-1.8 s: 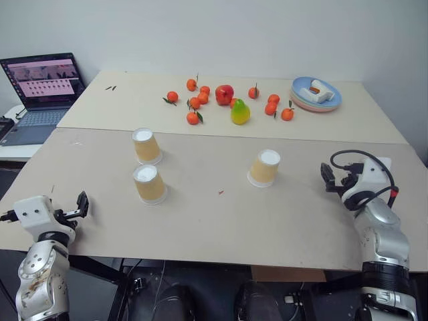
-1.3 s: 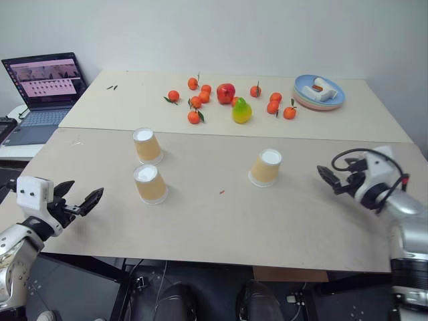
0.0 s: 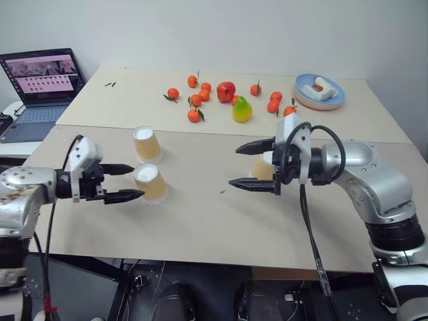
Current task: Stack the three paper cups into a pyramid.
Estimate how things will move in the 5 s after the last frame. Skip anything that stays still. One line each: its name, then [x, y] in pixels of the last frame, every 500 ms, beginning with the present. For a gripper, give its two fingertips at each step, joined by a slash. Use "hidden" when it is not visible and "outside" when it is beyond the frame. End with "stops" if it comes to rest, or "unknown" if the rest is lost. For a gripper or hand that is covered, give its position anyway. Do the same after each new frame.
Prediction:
tan paper cup: [151, 185] [156, 186] [159, 185] [182, 178] [213, 181] [223, 185] stops
tan paper cup: [147, 146] [147, 146] [147, 146] [147, 146] [147, 146] [147, 146] [150, 145] [151, 145] [155, 144] [158, 144] [160, 145]
left gripper: [145, 193]/[135, 169] [160, 192]/[148, 167] [167, 190]/[155, 168] [190, 183]/[178, 162] [221, 186]/[209, 164] [223, 190]/[217, 162] [191, 169]/[171, 151] [165, 158]/[136, 151] [165, 156]/[137, 147] [172, 143]/[145, 135] [174, 133]/[150, 126]
right gripper: [228, 182]/[235, 152] [228, 173]/[237, 141] [228, 169]/[238, 136] [229, 168]/[239, 136] [229, 164]/[240, 132] [228, 160]/[241, 130] [227, 160]/[240, 131] [239, 164]/[252, 137] [252, 176]/[265, 152] [256, 182]/[270, 159] [258, 182]/[271, 159]

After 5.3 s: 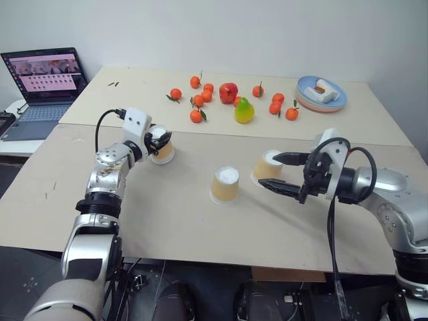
tan paper cup: [160, 145] [184, 140] [181, 180] [192, 184] [196, 184] [195, 184] [195, 184] [195, 184] [195, 184] [194, 184] [192, 184]
tan paper cup: [268, 169] [268, 169] [268, 169] [268, 169] [268, 169] [268, 169] [268, 169] [264, 169] [257, 169] [256, 166] [254, 163]
left gripper: [171, 132]/[153, 124] [197, 130]/[185, 115] [197, 178]/[193, 159] [208, 184]/[204, 165] [213, 182]/[209, 162] [208, 171]/[201, 144] [188, 142]/[176, 116] [192, 162]/[183, 135] [195, 175]/[188, 146] [195, 183]/[189, 153] [194, 185]/[188, 156]
right gripper: [258, 181]/[272, 158] [258, 177]/[273, 155] [259, 176]/[275, 154] [261, 174]/[276, 153] [261, 174]/[278, 152] [264, 175]/[280, 154] [275, 178]/[291, 159] [274, 173]/[287, 156] [257, 171]/[269, 153] [252, 165]/[263, 148] [247, 158]/[258, 143]

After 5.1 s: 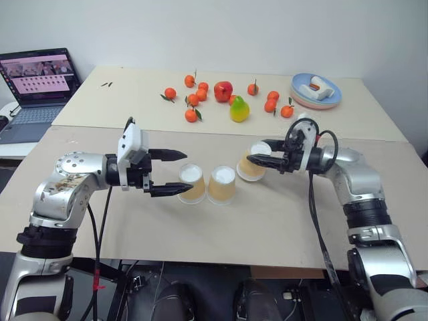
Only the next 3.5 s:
tan paper cup: [254, 162] [227, 149] [209, 156] [205, 160] [204, 160] [204, 160] [203, 160] [200, 160]
left gripper: [193, 186]/[187, 156] [191, 188]/[185, 158] [190, 190]/[183, 159] [188, 190]/[181, 160] [188, 189]/[181, 159] [181, 183]/[170, 156] [147, 165]/[125, 151] [94, 156]/[63, 159]
right gripper: [246, 157]/[257, 142] [218, 150]/[226, 124] [198, 157]/[204, 130] [194, 159]/[200, 134] [192, 154]/[198, 129] [216, 126]/[225, 105] [266, 118]/[286, 105] [298, 160]/[323, 157]

